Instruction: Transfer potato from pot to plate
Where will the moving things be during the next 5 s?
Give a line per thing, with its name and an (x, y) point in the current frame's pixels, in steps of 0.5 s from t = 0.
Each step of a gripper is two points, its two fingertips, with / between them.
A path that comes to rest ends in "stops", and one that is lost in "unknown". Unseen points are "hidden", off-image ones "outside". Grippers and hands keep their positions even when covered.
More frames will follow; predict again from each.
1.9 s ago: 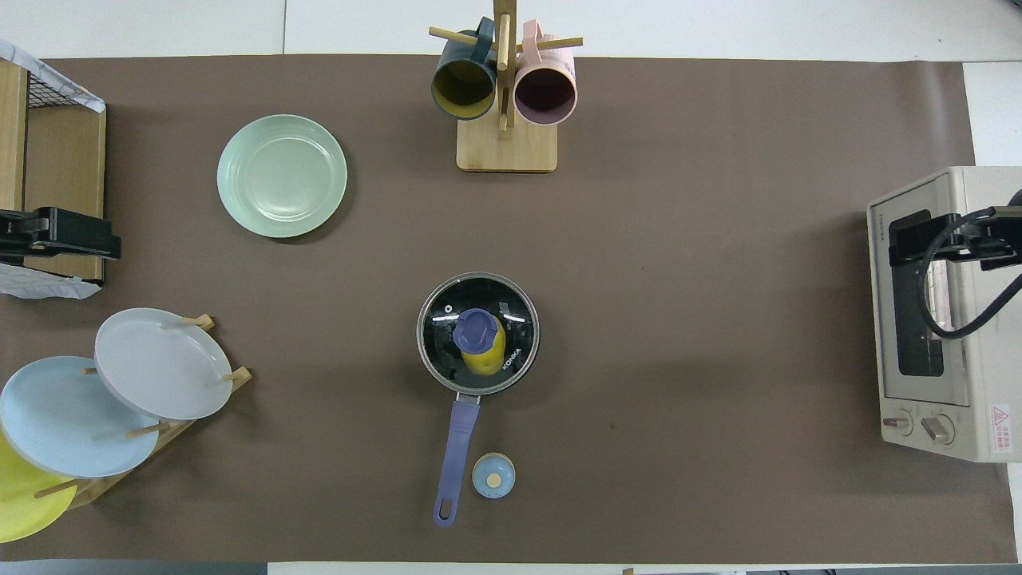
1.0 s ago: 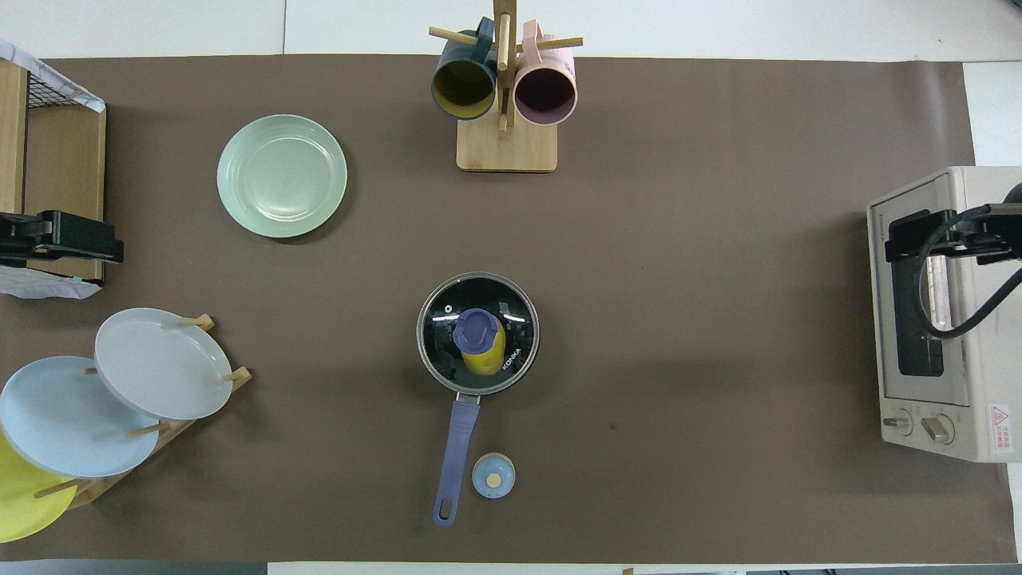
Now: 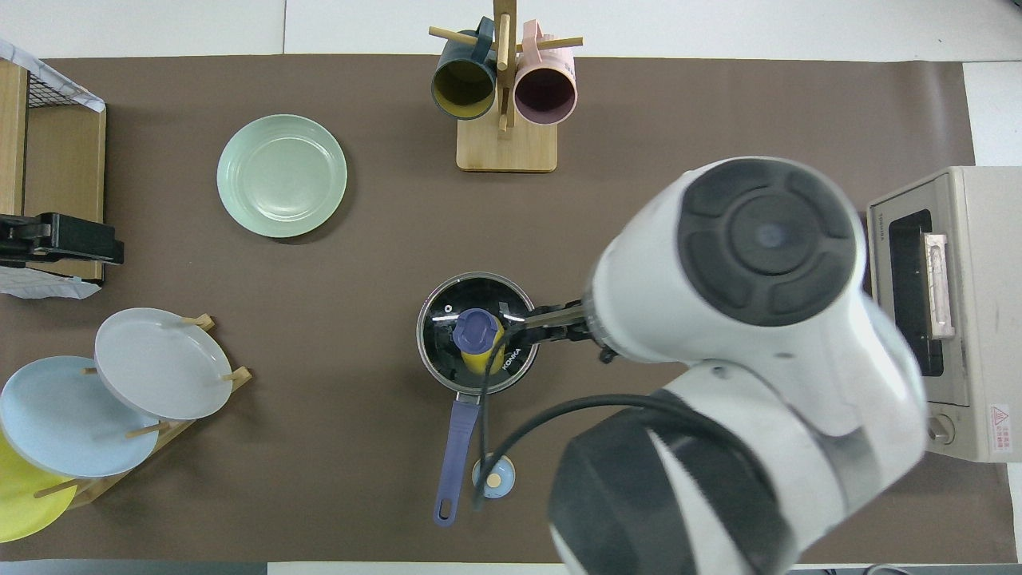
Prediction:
glass lid with blue knob: (477, 332) (477, 332) (477, 332) (477, 332) (477, 332) (477, 332) (478, 332) (481, 323) (558, 270) (715, 233) (767, 253)
robot's left gripper: (111, 251)/(17, 255) (89, 253)/outside (70, 266)/outside (69, 278)/outside (69, 294)/outside (42, 299)/(9, 301) (28, 301)/(23, 301) (59, 299)/outside (66, 297)/outside (122, 299)/(24, 300) (291, 297)/(198, 303)
robot's right gripper: (628, 317)/(545, 330) (537, 324)/(466, 337) (526, 317)/(459, 329) (505, 327)/(441, 343) (504, 319)/(442, 335) (502, 318)/(449, 331) (496, 319)/(454, 330) (496, 315)/(453, 325) (575, 254)/(530, 267) (745, 203)/(704, 221) (811, 229)/(775, 248)

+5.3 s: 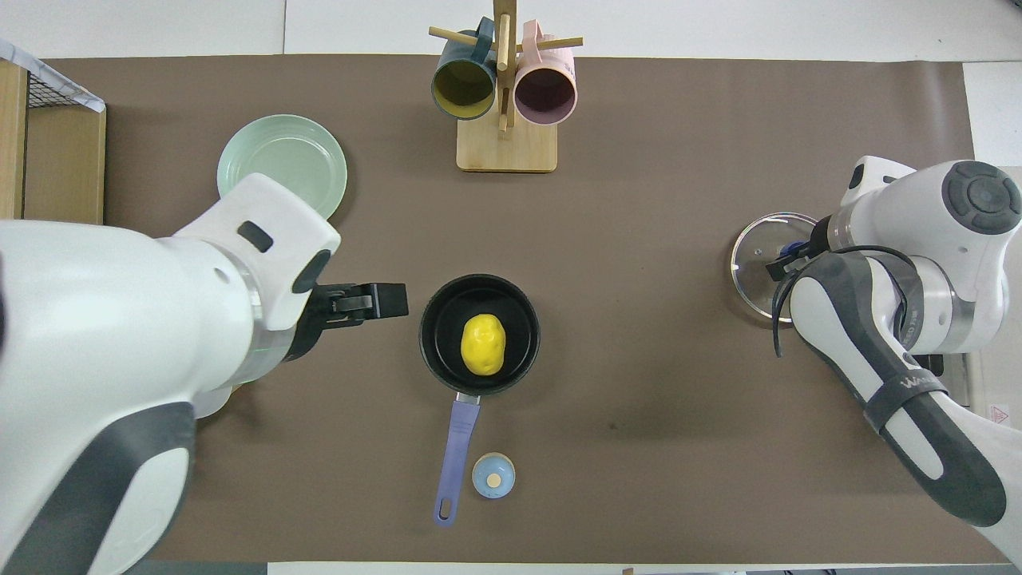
yellow potato: (482, 343) (482, 343) (482, 343) (482, 343) (482, 343) (482, 343) (484, 343) (479, 328) (452, 296) (354, 231) (252, 178)
robot's left gripper: (387, 299)/(300, 310) (469, 308)/(399, 321) (493, 300)/(432, 317) (500, 312)/(442, 331) (509, 333)/(450, 349) (511, 335)/(455, 350) (505, 337)/(462, 346) (503, 329)/(466, 337) (467, 274)/(424, 286) (285, 177)/(243, 187) (273, 171)/(238, 177)
robot's right gripper: (810, 245)/(775, 264) (808, 247)/(773, 266) (821, 235)/(769, 261) (907, 201)/(835, 226) (943, 240)/(860, 256) (945, 245)/(863, 260) (950, 245)/(867, 260) (956, 246)/(873, 260) (956, 247)/(873, 261) (956, 250)/(874, 263) (975, 249)/(891, 260)

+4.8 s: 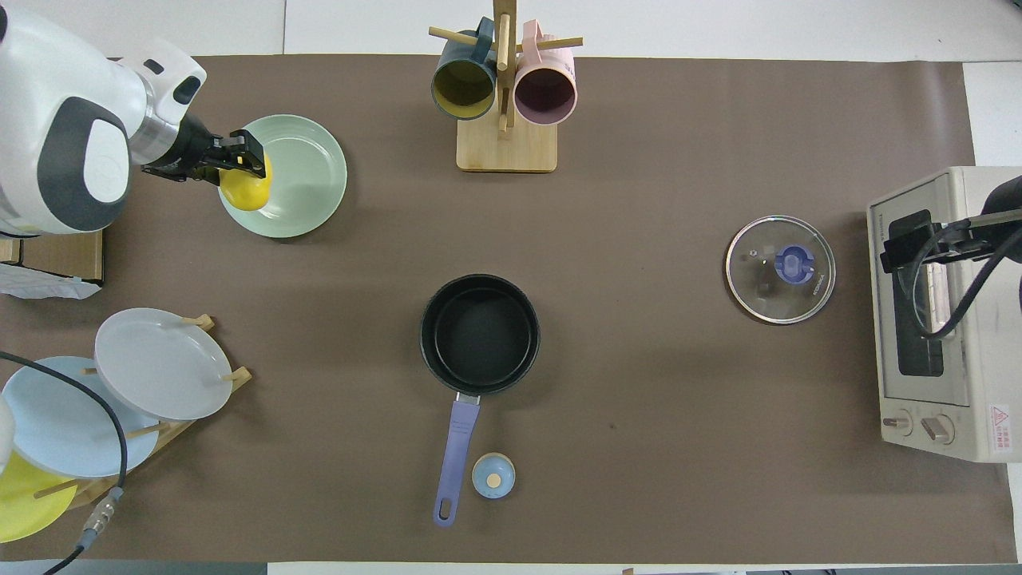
yellow potato: (246, 177) (268, 180) (277, 178) stops
robot's left gripper: (258, 169)/(220, 176) (281, 173)/(246, 178) (290, 171)/(243, 177) (222, 141)/(157, 152) (106, 189)/(14, 202) (102, 285)/(7, 293) (98, 268)/(1, 275) (111, 257)/(16, 263) (125, 260)/(31, 266) (124, 261)/(31, 267) (130, 270)/(39, 275)

